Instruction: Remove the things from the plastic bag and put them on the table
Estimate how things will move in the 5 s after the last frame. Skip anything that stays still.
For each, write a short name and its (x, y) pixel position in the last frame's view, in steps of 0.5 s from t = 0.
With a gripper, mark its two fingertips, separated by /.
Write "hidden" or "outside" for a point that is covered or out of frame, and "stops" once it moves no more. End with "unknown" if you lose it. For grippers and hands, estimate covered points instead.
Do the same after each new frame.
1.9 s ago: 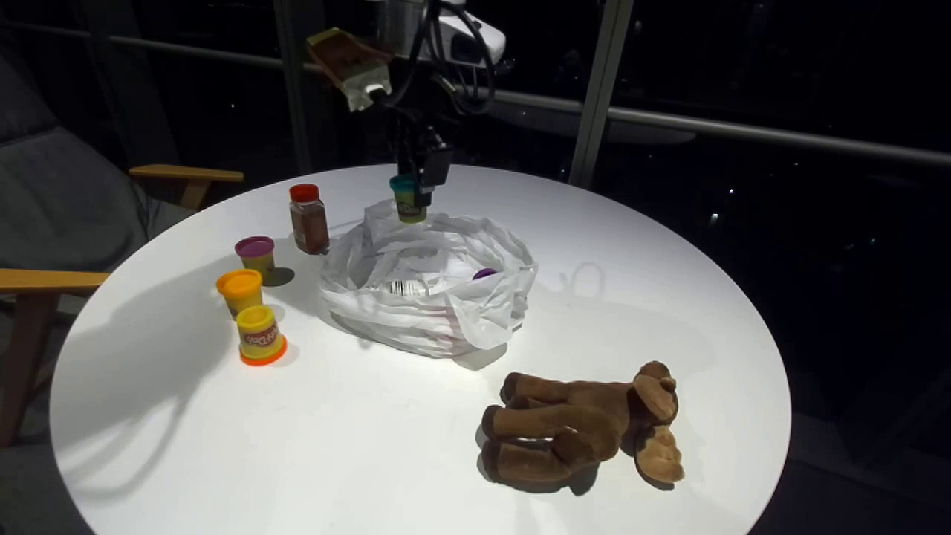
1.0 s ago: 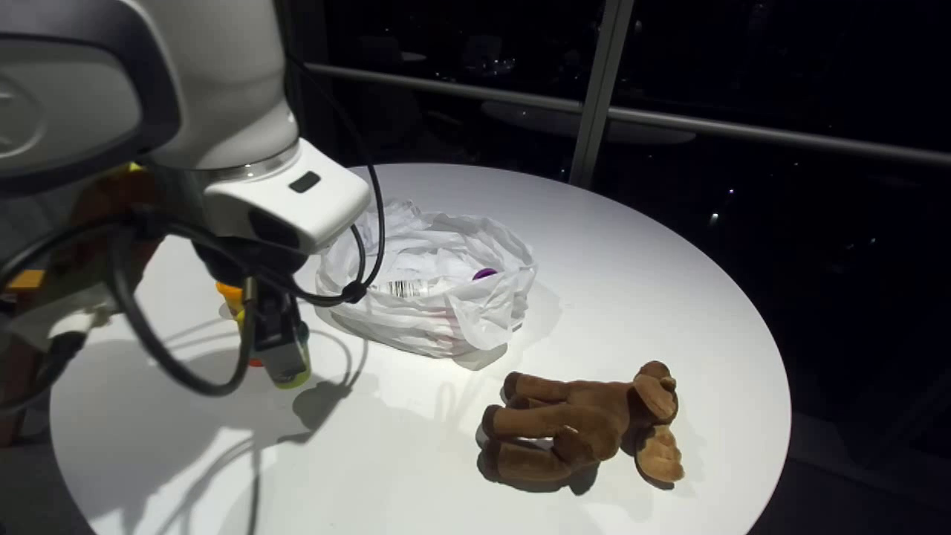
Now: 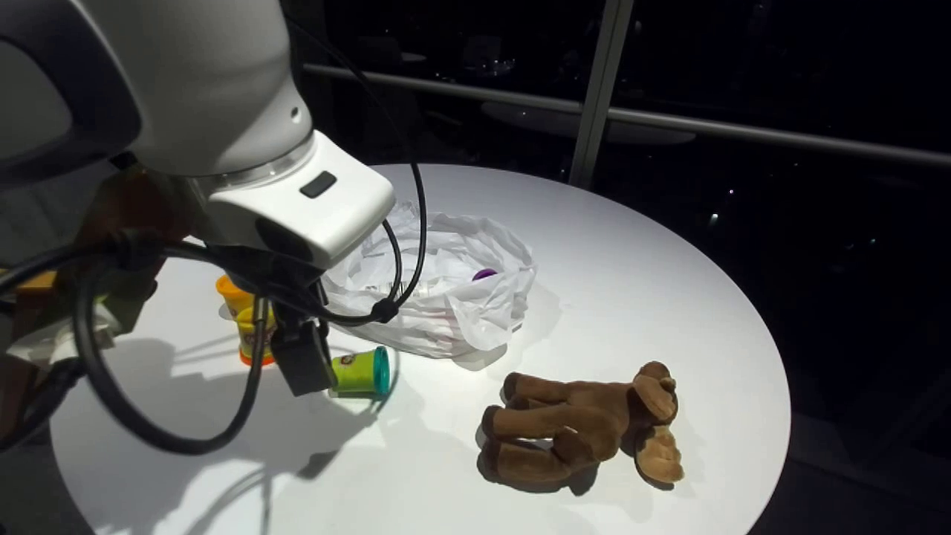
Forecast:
yellow-green Play-Doh tub with teal lid: (360, 372) (360, 368) (360, 365) (358, 368) (352, 395) (356, 383) (359, 373) (356, 382) (355, 386) (357, 380) (358, 376)
purple container: (487, 285) (487, 285) (487, 285) (487, 285) (487, 285) hidden hidden hidden hidden (456, 243) (447, 277)
gripper: (325, 381)/(316, 308) (383, 297)/(367, 234) (431, 178)/(425, 129) (437, 233)/(446, 194) (429, 279)/(447, 245) (452, 296)/(475, 265) (468, 301)/(492, 272) (485, 304)/(508, 279) (488, 301)/(501, 287) (467, 250)/(477, 235) (446, 291)/(453, 269)

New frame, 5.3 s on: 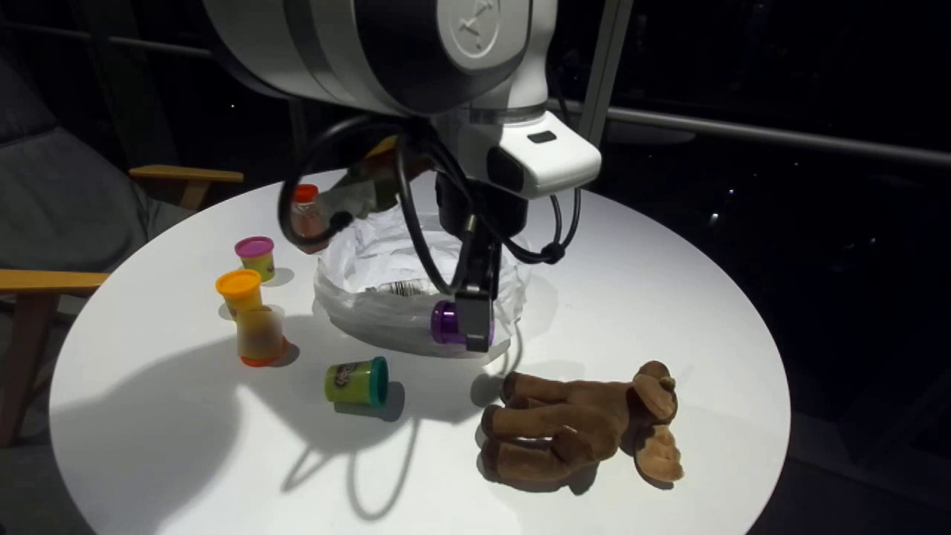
purple container: (462, 324) (500, 330) (511, 340) (510, 353) (512, 369) stops
brown plush moose: (582, 427) (582, 427) (582, 427) (583, 427) (588, 438) (593, 444) stops
gripper: (477, 345)/(481, 317) (521, 353)/(519, 325) (539, 351)/(533, 326) (530, 366)/(518, 343) (537, 383)/(519, 358) (571, 345)/(532, 306) (493, 220)/(464, 189) (423, 242)/(412, 204) (422, 286)/(419, 244) (403, 299)/(403, 258) (391, 315)/(391, 286)

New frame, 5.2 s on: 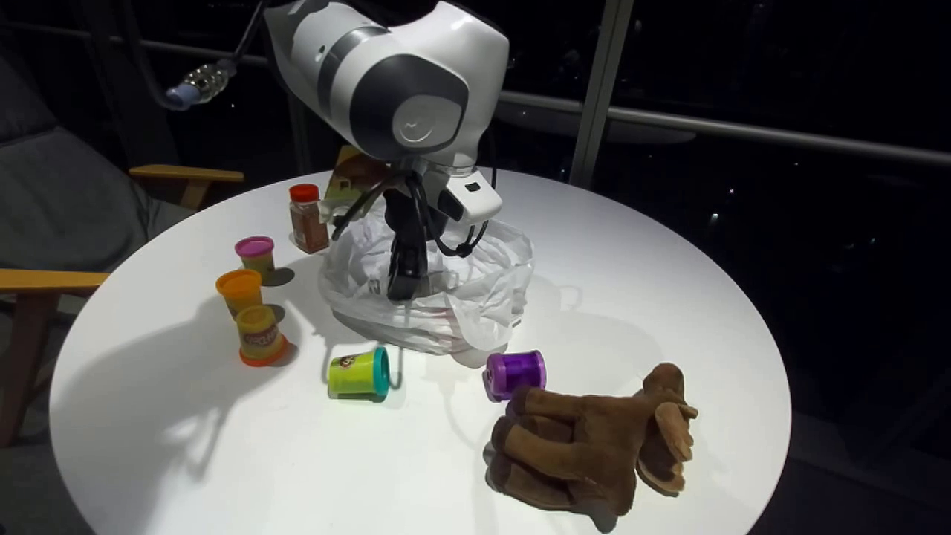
white pill bottle: (401, 288) (405, 236) (356, 234) (314, 285) (365, 347) (434, 386) (451, 381) stops
gripper: (392, 310)/(393, 289) (406, 238)/(405, 218) (347, 256)/(349, 230) (301, 314)/(305, 279) (371, 368)/(366, 332) (440, 425)/(432, 394) (469, 382)/(450, 333) (447, 231)/(429, 189) (427, 212)/(421, 171) (449, 285)/(447, 244) (464, 327)/(466, 283)

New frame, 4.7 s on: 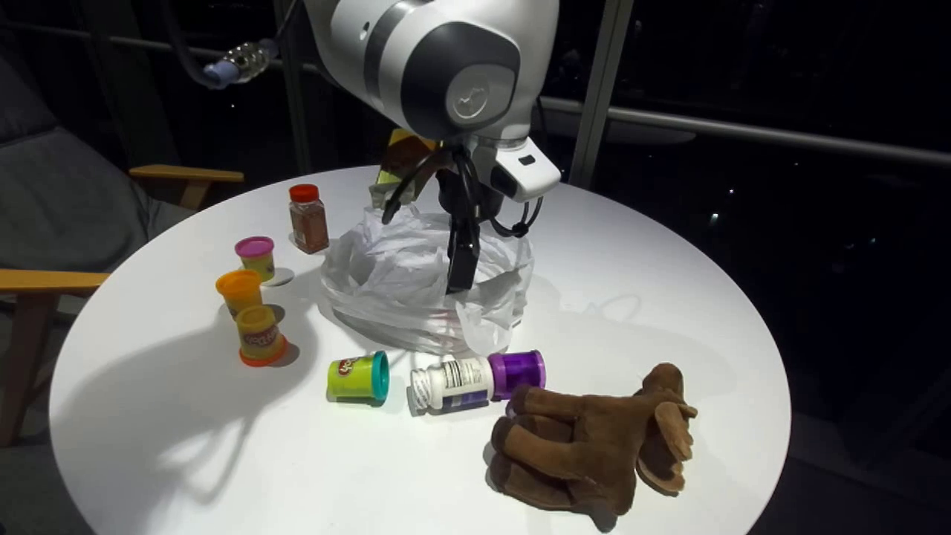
red ball: hidden (444, 322) (444, 322) (443, 322) (446, 320) (442, 274) (328, 245) (241, 269) (255, 321) (262, 359) (258, 381)
gripper: (454, 299)/(454, 257) (462, 339)/(466, 294) (458, 335)/(462, 290) (443, 335)/(447, 292) (442, 340)/(445, 319) (441, 297)/(443, 277) (345, 222)/(348, 201) (223, 302)/(229, 277) (237, 359)/(236, 332) (279, 389)/(273, 363) (305, 341)/(283, 296)

